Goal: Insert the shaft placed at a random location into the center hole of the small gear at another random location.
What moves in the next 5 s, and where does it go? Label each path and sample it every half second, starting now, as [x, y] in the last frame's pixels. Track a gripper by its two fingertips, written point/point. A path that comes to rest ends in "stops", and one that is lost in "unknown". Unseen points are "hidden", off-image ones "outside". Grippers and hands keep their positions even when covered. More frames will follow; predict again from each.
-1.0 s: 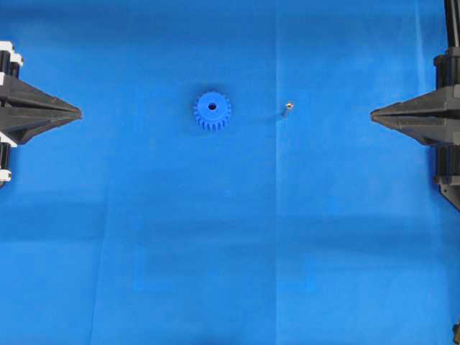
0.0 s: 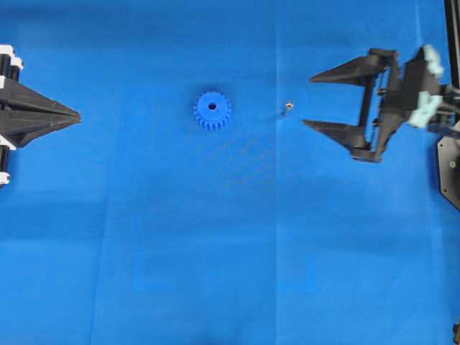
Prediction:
small metal shaft: [287, 109] [287, 109] [287, 109] [289, 108] [292, 99] [264, 96] [226, 95] [209, 96] stops
robot's right gripper: [303, 120]/[312, 78] [277, 120]/[291, 87] [279, 110]/[287, 92] [284, 104]/[285, 100] [287, 93]/[288, 90] [274, 89]/[276, 85] [215, 89]/[216, 85] [198, 92]/[199, 88] [199, 98]/[200, 94] [199, 97]/[201, 93] [199, 89]/[200, 85]

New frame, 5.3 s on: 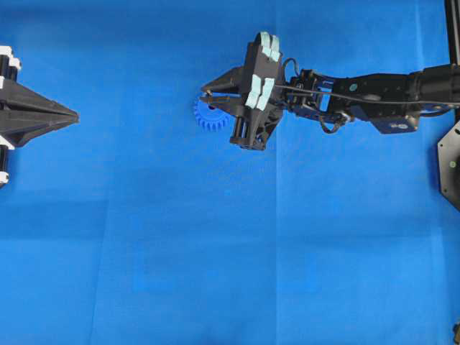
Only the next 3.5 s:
small metal shaft: [209, 97] [211, 104] [211, 105] stops
robot's right gripper: [199, 93]/[200, 89] [203, 100]/[204, 97] [204, 104]/[205, 100] [204, 104]/[205, 101] [198, 121]/[211, 82] [195, 115]/[208, 77] [195, 105]/[208, 64] [219, 112]/[231, 71]

